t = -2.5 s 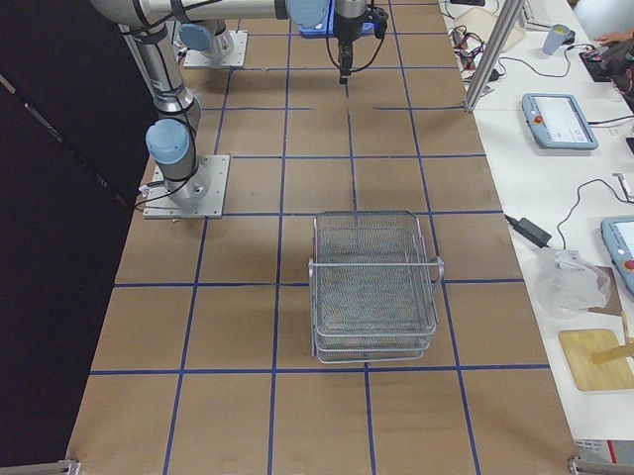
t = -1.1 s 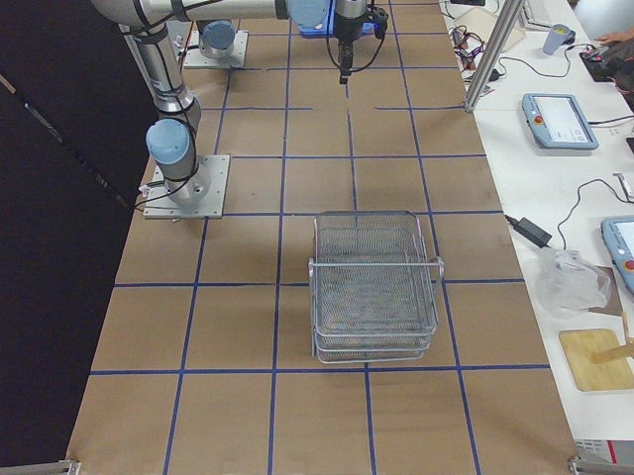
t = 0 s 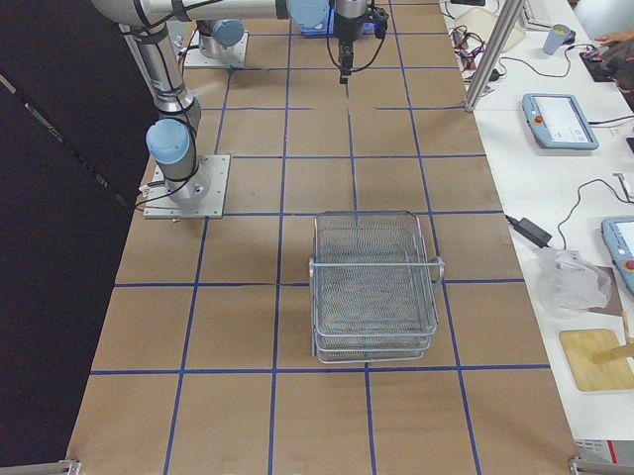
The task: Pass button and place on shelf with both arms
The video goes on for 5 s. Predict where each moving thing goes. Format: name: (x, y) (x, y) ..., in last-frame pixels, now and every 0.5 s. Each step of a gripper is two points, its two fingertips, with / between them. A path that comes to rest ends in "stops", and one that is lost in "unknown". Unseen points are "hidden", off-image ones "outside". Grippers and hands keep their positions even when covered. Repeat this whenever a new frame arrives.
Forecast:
black gripper: (343, 83)/(344, 67) (342, 83)/(343, 67) (342, 82)/(343, 67) (342, 82)/(343, 66) (342, 82)/(344, 66) (344, 78)/(348, 63) (352, 68)/(352, 56) (365, 57)/(343, 45) (364, 48)/(335, 37) (354, 39)/(326, 32) (345, 30)/(319, 27)

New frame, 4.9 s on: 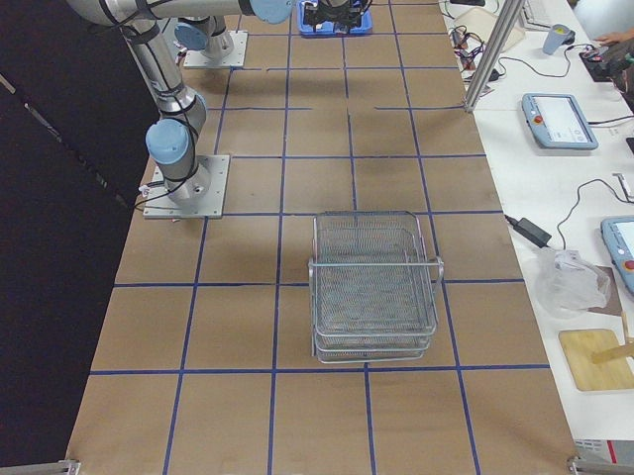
red push button: hidden hidden (330, 20) (328, 18) (327, 18) (331, 29) (346, 95) (362, 162) (376, 225) (375, 233) (374, 241)
black gripper: (346, 31)/(319, 28) (342, 27)/(320, 25) (338, 23)/(322, 21) (335, 19)/(321, 19) (333, 18)/(321, 18) (337, 29)/(325, 29) (353, 96)/(340, 95) (369, 163)/(355, 161) (384, 226)/(369, 223) (388, 230)/(362, 223) (386, 210)/(356, 200)

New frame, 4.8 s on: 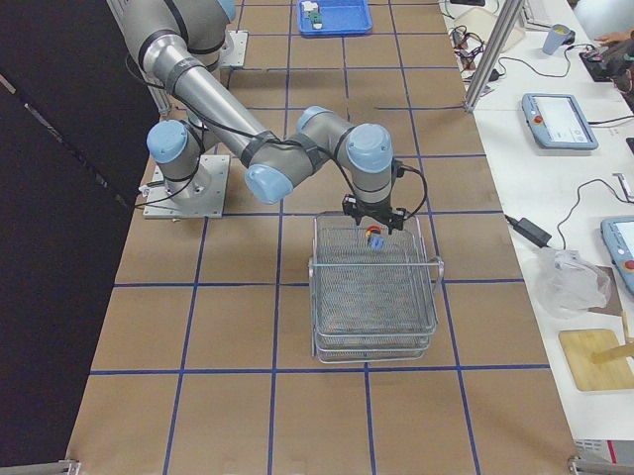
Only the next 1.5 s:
red push button: (374, 237) (374, 245) (373, 253) (372, 259)
black gripper: (390, 233)/(358, 224) (379, 179)/(355, 167) (369, 126)/(352, 110) (361, 87)/(350, 68)

